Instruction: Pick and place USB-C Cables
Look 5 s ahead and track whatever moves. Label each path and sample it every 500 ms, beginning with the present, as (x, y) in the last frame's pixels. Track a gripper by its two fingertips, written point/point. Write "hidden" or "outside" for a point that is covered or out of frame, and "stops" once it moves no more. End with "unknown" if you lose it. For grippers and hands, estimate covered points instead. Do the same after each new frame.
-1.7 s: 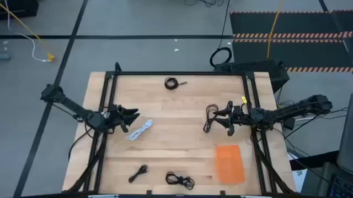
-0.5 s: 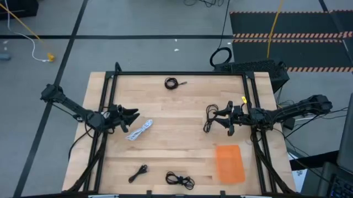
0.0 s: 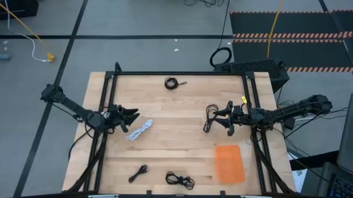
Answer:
robot's left gripper: (139, 110)/(140, 114) (139, 110)/(140, 114) (139, 110)/(140, 114) (139, 110)/(140, 114) (139, 110)/(140, 114) (139, 112)/(140, 116) (139, 109)/(140, 114) (140, 107)/(142, 112) (149, 113)/(151, 118) (150, 126)/(152, 130) (144, 131)/(148, 136)

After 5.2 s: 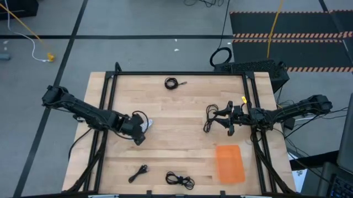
white bundled cable: (140, 130) (140, 130) (140, 130) (146, 128) (161, 127) (176, 126) (191, 124) (194, 122) (197, 119) (199, 117) (202, 118)
robot's left gripper: (138, 128)/(143, 134) (137, 127)/(142, 133) (140, 130)/(140, 130) (147, 130)/(147, 130) (170, 130)/(171, 131) (185, 127)/(185, 128) (193, 127)/(193, 128) (200, 124)/(200, 124) (200, 123)/(200, 124) (201, 119)/(201, 120) (203, 121)/(203, 121)
robot's right gripper: (213, 119)/(213, 114) (213, 119)/(213, 114) (213, 119)/(213, 114) (213, 119)/(213, 114) (215, 115)/(215, 110) (224, 107)/(223, 103) (222, 109)/(221, 105) (222, 116)/(220, 113) (217, 117)/(215, 112) (213, 114)/(211, 108) (209, 115)/(207, 108)

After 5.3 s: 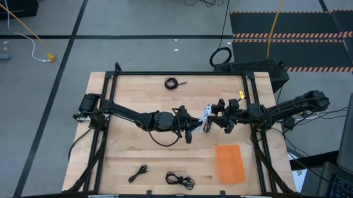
white bundled cable: (203, 118) (203, 119) (204, 119) (208, 121) (217, 141) (225, 156) (228, 159) (231, 162) (226, 163) (224, 164) (224, 164)
robot's left gripper: (204, 122)/(204, 123) (204, 123)/(204, 124) (203, 123)/(204, 127) (200, 112)/(203, 120) (189, 114)/(192, 122) (183, 120)/(187, 128) (183, 120)/(186, 128) (183, 120)/(186, 128) (182, 120)/(185, 128) (182, 120)/(186, 128) (174, 109)/(179, 115)
robot's right gripper: (207, 116)/(205, 109) (206, 113)/(205, 111) (205, 112)/(205, 112) (209, 112)/(208, 111) (211, 130)/(211, 130) (218, 147)/(218, 147) (220, 150)/(220, 150) (222, 148)/(222, 148) (220, 154)/(222, 152) (219, 155)/(223, 152) (214, 146)/(215, 142)

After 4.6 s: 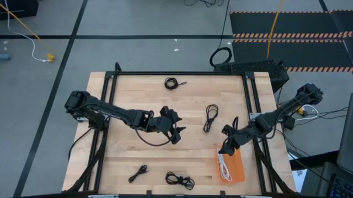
small black bundled cable: (138, 173) (138, 173) (138, 173) (138, 173) (138, 173) (138, 173) hidden (173, 142) (192, 129) (195, 128) (196, 127)
robot's left gripper: (182, 119)/(186, 127) (168, 103)/(174, 109) (161, 120)/(165, 126) (140, 155)/(146, 161) (132, 175)/(138, 180) (132, 173)/(138, 177) (140, 171)/(140, 172) (175, 142)/(176, 143) (195, 132)/(195, 133) (198, 129)/(199, 130) (198, 127)/(199, 130)
robot's right gripper: (218, 152)/(221, 149) (213, 144)/(215, 140) (213, 139)/(215, 135) (214, 140)/(215, 135) (213, 140)/(215, 135) (213, 139)/(215, 135) (213, 140)/(214, 135) (205, 136)/(204, 130) (200, 134)/(198, 124) (196, 128)/(194, 119) (195, 122)/(194, 120)

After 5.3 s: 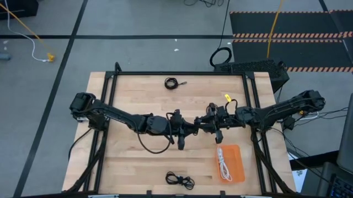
small black bundled cable: (196, 126) (209, 139) (221, 156) (229, 163) stops
robot's left gripper: (198, 128)/(198, 131) (196, 129)/(196, 131) (192, 130)/(193, 133) (186, 140)/(187, 143) (172, 163)/(172, 166) (167, 171)/(167, 180) (168, 173)/(167, 181) (170, 178)/(167, 186) (173, 175)/(171, 183) (174, 173)/(172, 184) (175, 166)/(174, 177)
robot's right gripper: (196, 123)/(195, 120) (206, 129)/(206, 127) (217, 160)/(218, 159) (228, 163)/(230, 159) (227, 169)/(230, 162) (226, 170)/(229, 163) (226, 171)/(228, 164) stops

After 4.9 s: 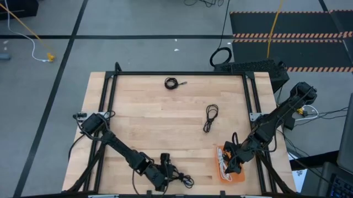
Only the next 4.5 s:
large black cable bundle with strap: (181, 177) (181, 171) (185, 168) (186, 163) (191, 148) (192, 121) (199, 112) (202, 119) stops
robot's left gripper: (175, 168)/(174, 180) (174, 169)/(174, 172) (177, 170)/(177, 171) (180, 166)/(180, 166) (186, 151)/(186, 151) (188, 126)/(188, 126) (193, 118)/(194, 118) (198, 125)/(198, 126) (199, 128)/(199, 128) (198, 127)/(199, 130)
robot's right gripper: (225, 173)/(227, 166) (225, 173)/(227, 166) (225, 172)/(227, 165) (220, 168)/(223, 161) (204, 136)/(208, 132) (202, 124)/(206, 116) (205, 121)/(207, 108) (209, 125)/(209, 111) (209, 117)/(209, 114) (209, 115)/(209, 115)

